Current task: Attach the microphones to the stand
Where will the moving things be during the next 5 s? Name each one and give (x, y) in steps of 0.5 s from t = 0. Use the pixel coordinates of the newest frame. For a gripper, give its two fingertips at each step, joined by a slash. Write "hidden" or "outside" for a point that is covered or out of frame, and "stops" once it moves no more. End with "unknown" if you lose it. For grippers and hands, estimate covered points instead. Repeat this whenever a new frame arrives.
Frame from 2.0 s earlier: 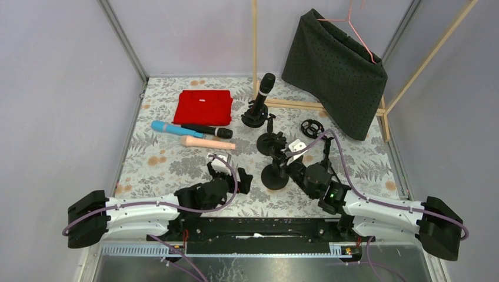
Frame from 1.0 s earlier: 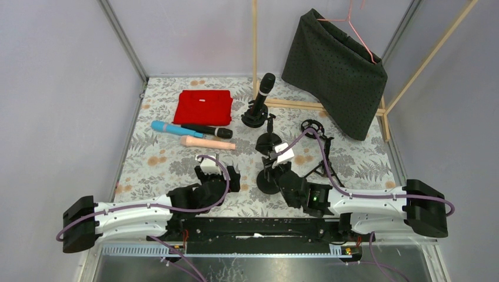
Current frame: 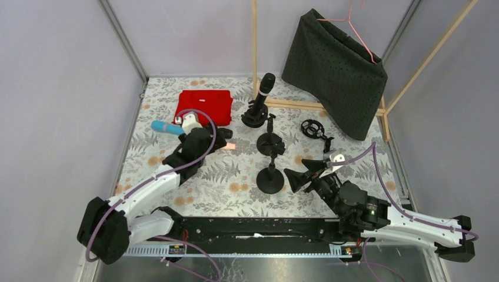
robot's left gripper: (203, 143)/(223, 134) (195, 145)/(211, 131) (195, 146)/(204, 128) (194, 150)/(200, 133) (197, 147)/(200, 133) (198, 144)/(200, 137) (194, 153)/(197, 146) (192, 135)/(197, 131) (202, 132)/(207, 131) stops
robot's right gripper: (284, 169)/(301, 160) (287, 170)/(305, 163) (287, 170)/(305, 164) (287, 170)/(305, 165) (288, 170)/(306, 166) (289, 170)/(307, 166) (291, 169)/(309, 165) (290, 172)/(309, 162) (285, 174)/(301, 149) (283, 158)/(298, 138) (273, 172)/(280, 152)

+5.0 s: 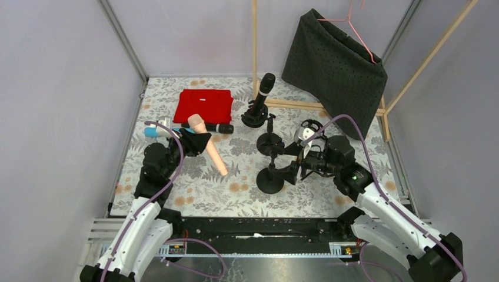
peach microphone: (207, 143) (207, 143) (207, 143) (207, 139) (207, 135) (212, 134) (220, 132) (227, 137) (226, 138) (230, 140) (245, 138)
robot's left gripper: (204, 133)/(209, 133) (204, 133)/(209, 133) (204, 134)/(210, 133) (204, 129)/(210, 129) (207, 124)/(213, 128) (212, 124)/(218, 130) (223, 123)/(227, 131) (231, 129)/(235, 138) (230, 130)/(234, 139) (233, 132)/(237, 142) (251, 131)/(254, 142)
robot's right gripper: (273, 171)/(280, 152) (267, 163)/(269, 152) (267, 161)/(269, 155) (263, 163)/(266, 157) (260, 160)/(265, 155) (265, 167)/(279, 151) (275, 173)/(286, 154) (280, 164)/(285, 144) (278, 165)/(282, 142) (275, 167)/(278, 143) (273, 165)/(277, 142)

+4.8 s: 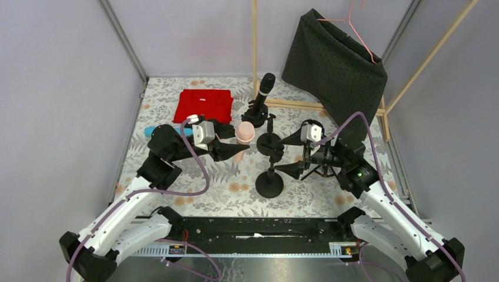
peach microphone: (242, 139) (251, 136) (254, 136) (256, 135) (260, 134) (262, 133) (263, 134) (265, 136) (267, 137) stops
robot's left gripper: (247, 133)/(250, 144) (256, 131)/(258, 142) (258, 131)/(260, 143) (261, 132)/(263, 144) (262, 127)/(264, 139) (268, 127)/(270, 138) (269, 130)/(271, 141) (270, 131)/(271, 142) (268, 120)/(272, 148) (260, 122)/(266, 151) (237, 133)/(248, 161)
robot's right gripper: (274, 166)/(278, 142) (273, 165)/(277, 143) (273, 165)/(277, 143) (273, 163)/(276, 146) (274, 155)/(274, 153) (273, 156)/(274, 152) (273, 157)/(274, 151) (272, 165)/(276, 145) (273, 167)/(277, 142) (275, 169)/(280, 144) (281, 166)/(289, 141)

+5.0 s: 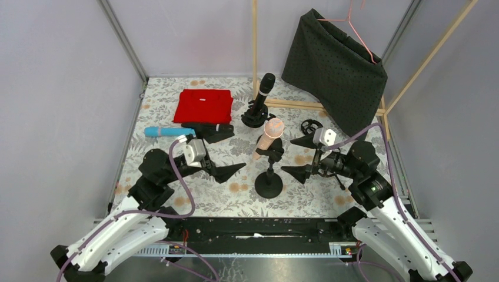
peach microphone: (269, 137) (269, 137) (269, 137) (270, 136) (274, 130) (285, 111) (287, 95) stops
black round-base microphone stand: (269, 175) (269, 175) (269, 175) (270, 174) (274, 168) (282, 153) (284, 139) stops
black round-base microphone stand: (270, 138) (270, 138) (270, 138) (270, 138) (270, 138) (270, 135) (269, 127) stops
robot's left gripper: (236, 134)/(247, 162) (225, 148)/(239, 168) (221, 149)/(236, 168) (219, 150)/(235, 168) (219, 151)/(235, 170) (219, 151)/(235, 170) (220, 151)/(235, 170) (219, 151)/(235, 169) (218, 150)/(235, 168) stops
robot's right gripper: (281, 166)/(290, 141) (284, 171)/(295, 155) (264, 184)/(272, 169) (263, 171)/(268, 165) (268, 166)/(272, 161) (276, 149)/(281, 145) (281, 134)/(287, 132) (277, 136)/(291, 129) (285, 137)/(304, 129) (297, 148)/(317, 144) (306, 142)/(326, 143)

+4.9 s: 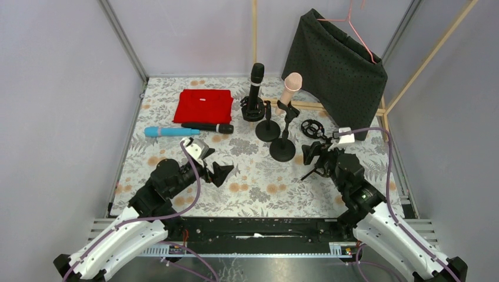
black tripod stand with ring mount: (322, 151) (322, 151) (322, 151) (322, 151) (321, 150) (328, 150) (338, 147) (342, 143) (335, 146) (311, 153) (297, 159)
robot's right gripper: (303, 145)/(322, 143) (317, 138)/(339, 143) (325, 136)/(341, 145) (321, 146)/(333, 153) (322, 150)/(328, 154) (324, 153)/(328, 155) (338, 143)/(342, 146) (339, 135)/(343, 137) (326, 142)/(330, 141) (308, 151)/(311, 150) (291, 161)/(294, 159)

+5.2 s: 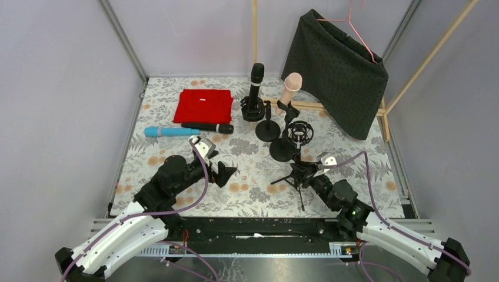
black tripod stand with ring mount: (297, 160) (278, 171) (255, 171) (245, 166) stops
robot's left gripper: (219, 152)/(236, 167) (218, 153)/(235, 168) (190, 144)/(213, 150) (175, 144)/(199, 145) (174, 144)/(199, 145) (168, 146)/(193, 141) (177, 149)/(198, 137) (154, 144)/(163, 123) (153, 136)/(157, 116) (162, 142)/(164, 123) (165, 139)/(166, 128)
robot's right gripper: (291, 163)/(295, 160) (277, 177)/(281, 173) (257, 173)/(260, 169) (248, 166)/(251, 162) (251, 172)/(259, 163) (258, 176)/(271, 160) (266, 175)/(282, 162) (269, 179)/(286, 170) (269, 181)/(287, 174) stops

